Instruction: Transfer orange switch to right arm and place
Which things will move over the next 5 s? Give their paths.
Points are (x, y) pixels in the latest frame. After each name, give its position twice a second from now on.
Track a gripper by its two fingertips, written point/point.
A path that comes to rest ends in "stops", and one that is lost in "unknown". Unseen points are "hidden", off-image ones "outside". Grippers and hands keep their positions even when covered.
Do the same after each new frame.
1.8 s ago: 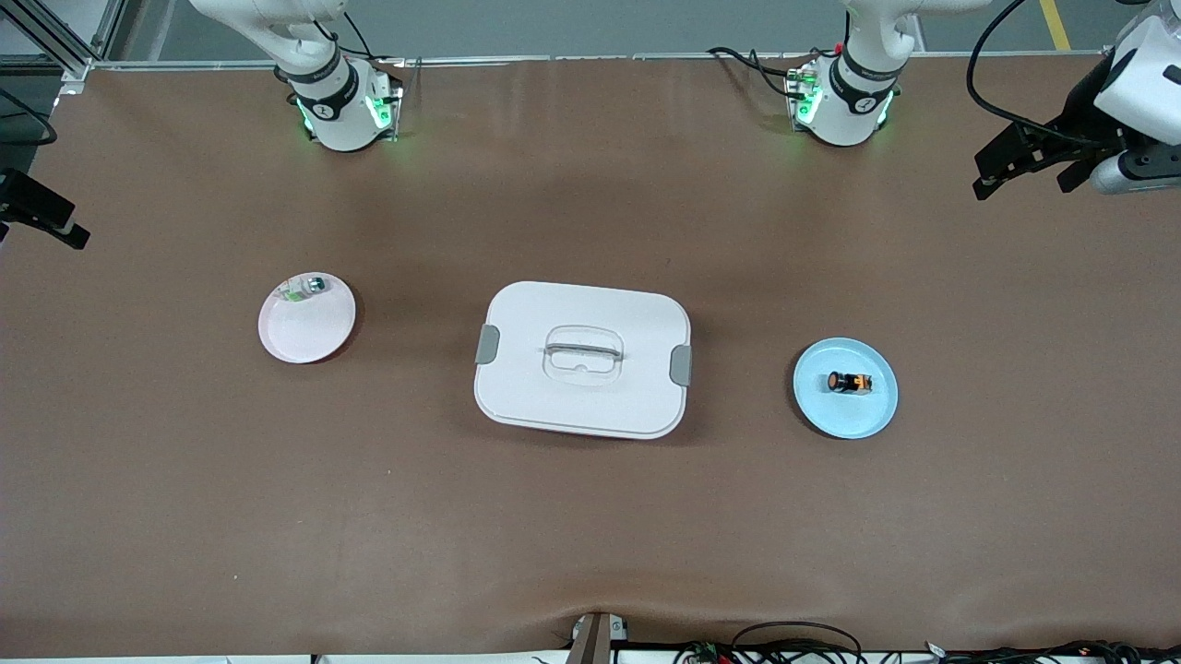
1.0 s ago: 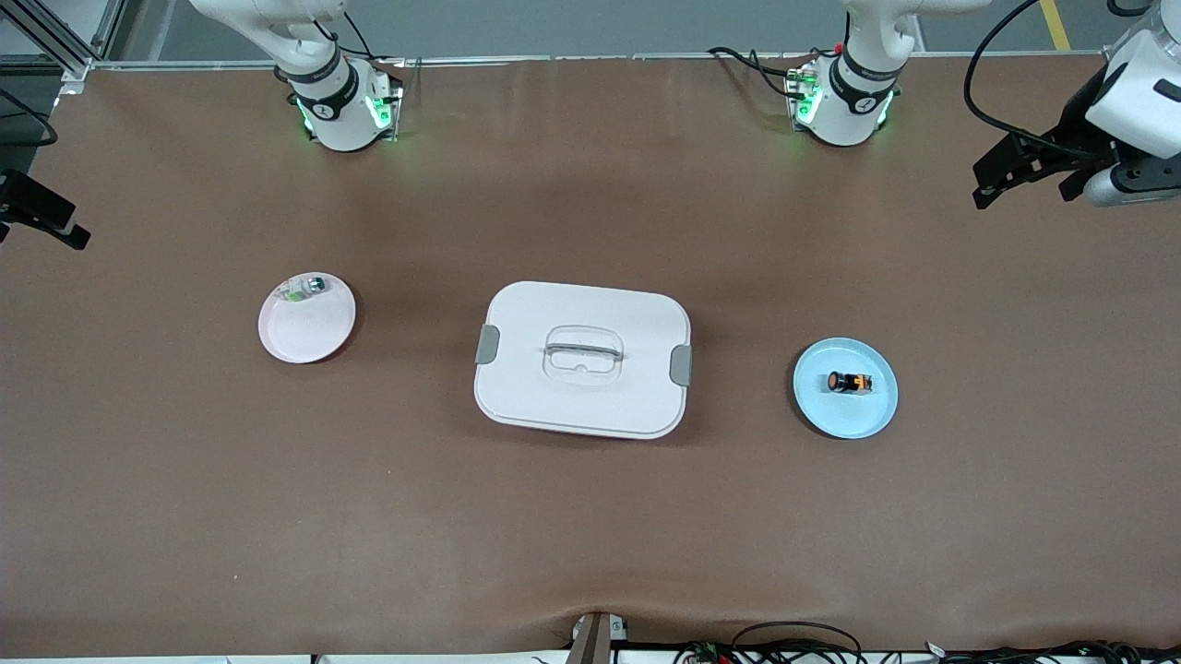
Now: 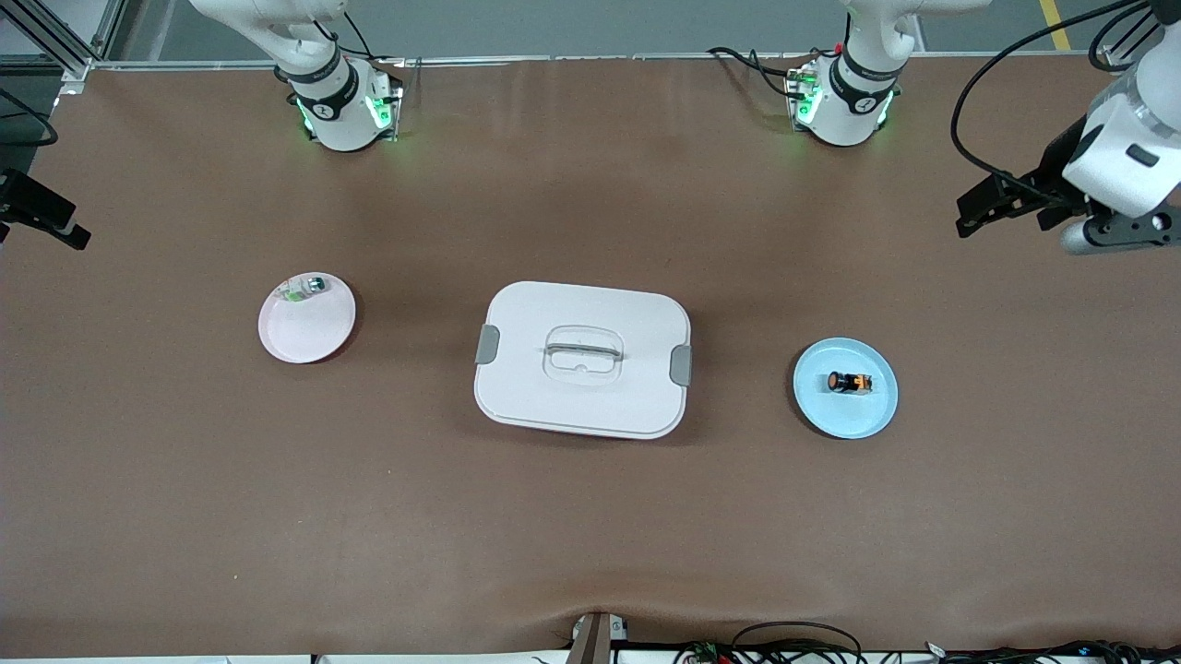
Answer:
robot's left gripper: (962, 232)/(1036, 225) (953, 265)/(1026, 261) (938, 322)/(1007, 319) (902, 365)/(960, 362) (871, 372)/(924, 368) (846, 381)/(894, 380) (842, 384)/(890, 383) (833, 384)/(880, 384) (828, 383)/(875, 384) stops

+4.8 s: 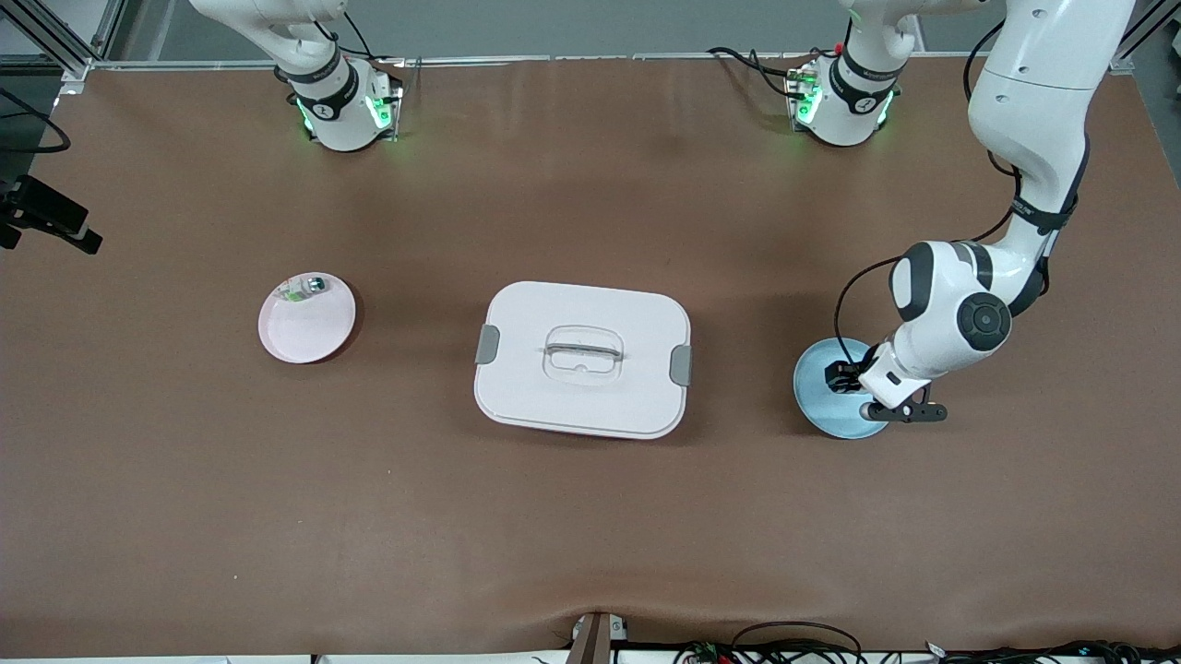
orange and black switch: (849, 382) (850, 383) (850, 384) (846, 376) (841, 361) (817, 321) (766, 283) (706, 277) (646, 279) (605, 281) (590, 275)
robot's left gripper: (832, 383)/(870, 384) (833, 387)/(868, 388) (837, 390)/(873, 390) (831, 387)/(866, 385) (827, 362)/(865, 357) (805, 325)/(842, 313) (749, 290)/(783, 266) (694, 285)/(723, 252) (622, 307)/(642, 265) (582, 306)/(601, 264) (574, 302)/(593, 259)
robot's right gripper: (19, 242)/(95, 247) (20, 242)/(96, 247) (19, 242)/(95, 247) (30, 250)/(105, 254) (68, 260)/(143, 260) (194, 256)/(267, 249) (302, 263)/(365, 257) (386, 259)/(437, 252) (467, 241)/(508, 234) (513, 237)/(551, 235) (541, 266)/(579, 269)

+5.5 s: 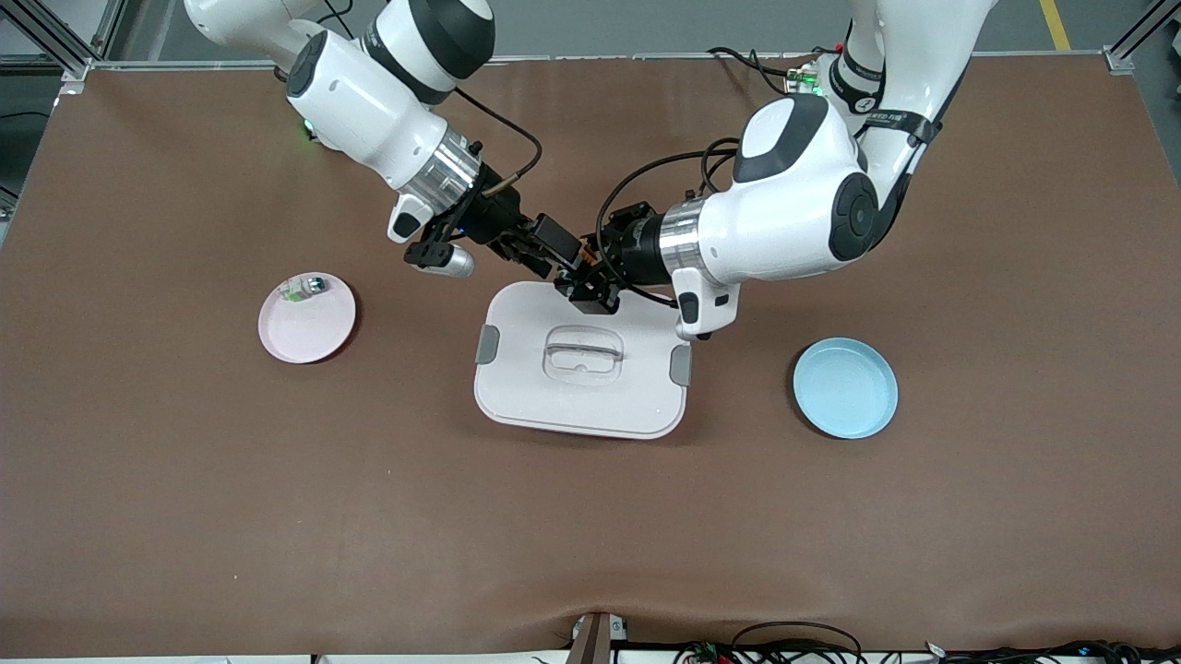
orange and black switch: (585, 266) (579, 258) (576, 255) (575, 255) (574, 255) (569, 255) (538, 255) (442, 255) (334, 272) (259, 293) (247, 310)
robot's left gripper: (561, 287)/(582, 245) (558, 284)/(579, 242) (555, 280)/(576, 239) (555, 279)/(576, 237) (555, 278)/(577, 237) (566, 280)/(594, 225) (651, 307)/(679, 251) (783, 335)/(814, 281) (870, 314)/(919, 274) (952, 299)/(1010, 272) (1011, 256)/(1079, 245)
robot's right gripper: (550, 274)/(589, 278) (565, 276)/(597, 279) (567, 275)/(593, 277) (562, 269)/(582, 271) (563, 268)/(583, 270) (561, 269)/(581, 271) (539, 263)/(561, 264) (430, 260)/(457, 254) (313, 286)/(340, 270) (233, 306)/(256, 285) (234, 328)/(251, 306)

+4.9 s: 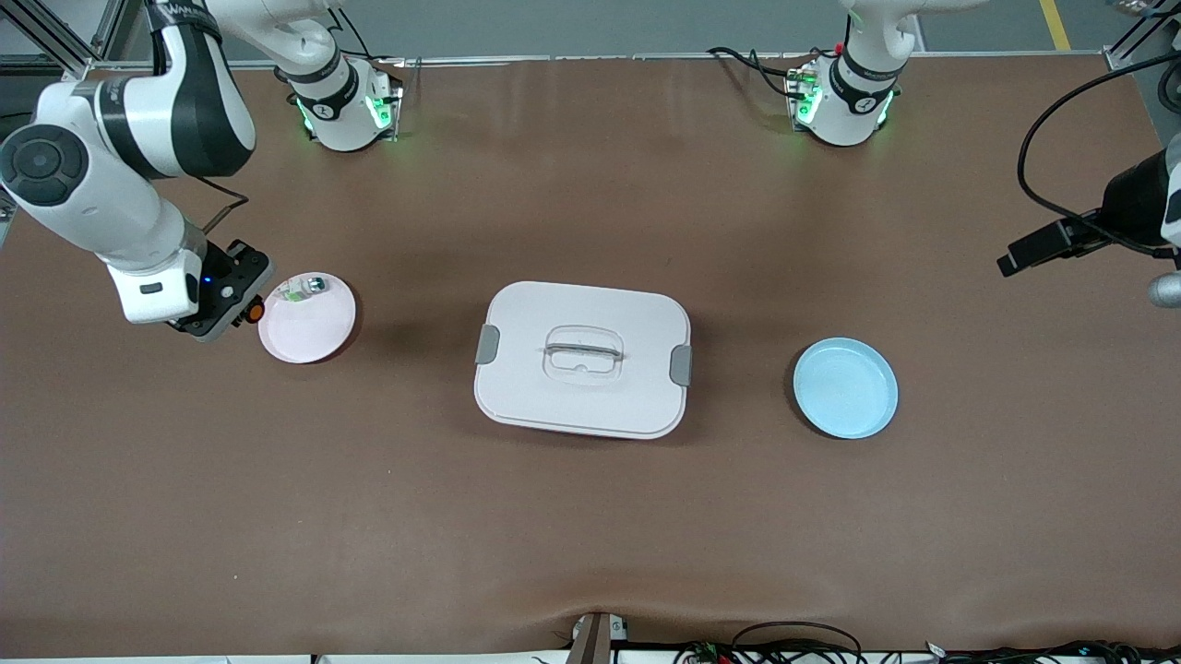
orange and black switch: (245, 308) (254, 315) (262, 324) (271, 334) (286, 336) (296, 338) stops
robot's left gripper: (1004, 268)/(1070, 251) (1016, 242)/(1090, 237) (990, 217)/(1069, 216) (1010, 220)/(1087, 217) (1008, 220)/(1086, 217) (1009, 220)/(1087, 217) (1007, 220)/(1085, 217) (1003, 220)/(1081, 218) (991, 220)/(1069, 219) (1000, 221)/(1078, 219) (1001, 221)/(1079, 219)
robot's right gripper: (233, 321)/(252, 299) (238, 336)/(253, 314) (254, 336)/(266, 314) (264, 347)/(274, 326) (278, 346)/(288, 326) (290, 350)/(299, 331) (296, 351)/(305, 332) (299, 349)/(308, 330) (298, 350)/(308, 329) (287, 367)/(307, 325) (281, 375)/(302, 332)

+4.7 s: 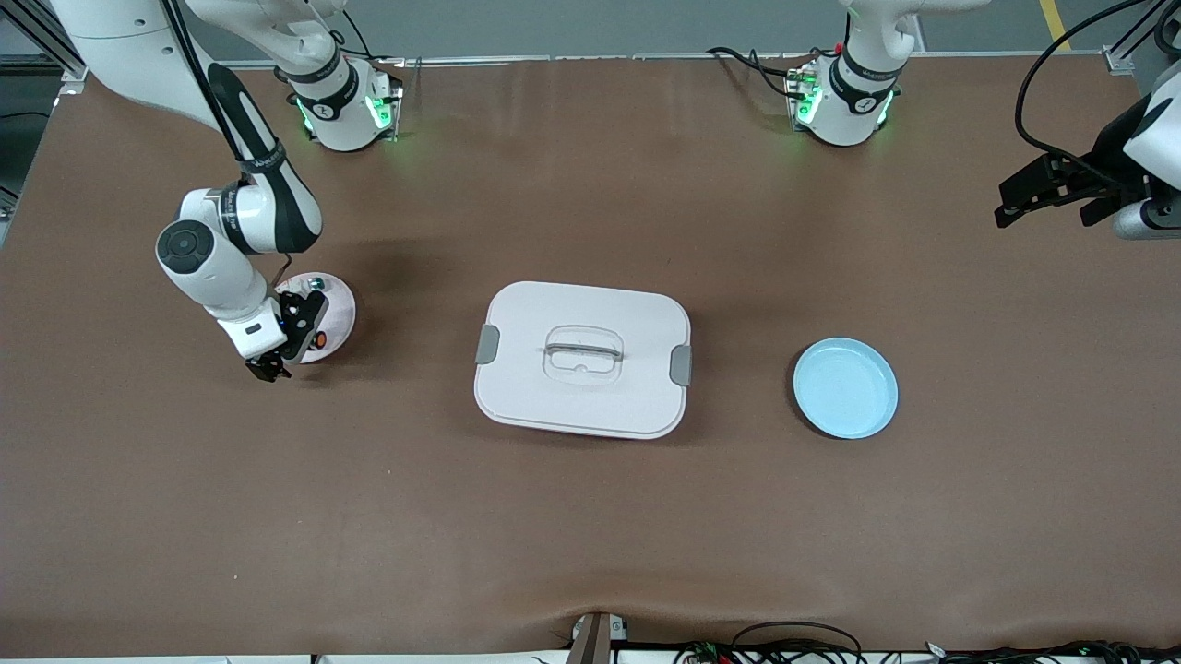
robot's right gripper: (283, 374)/(304, 332) (274, 373)/(299, 330) (260, 356)/(304, 328) (224, 341)/(280, 337) (185, 328)/(246, 327) (159, 325)/(225, 324) (133, 318)/(205, 316) (101, 294)/(176, 294) (52, 262)/(133, 263) (25, 254)/(100, 257) (28, 254)/(103, 257)

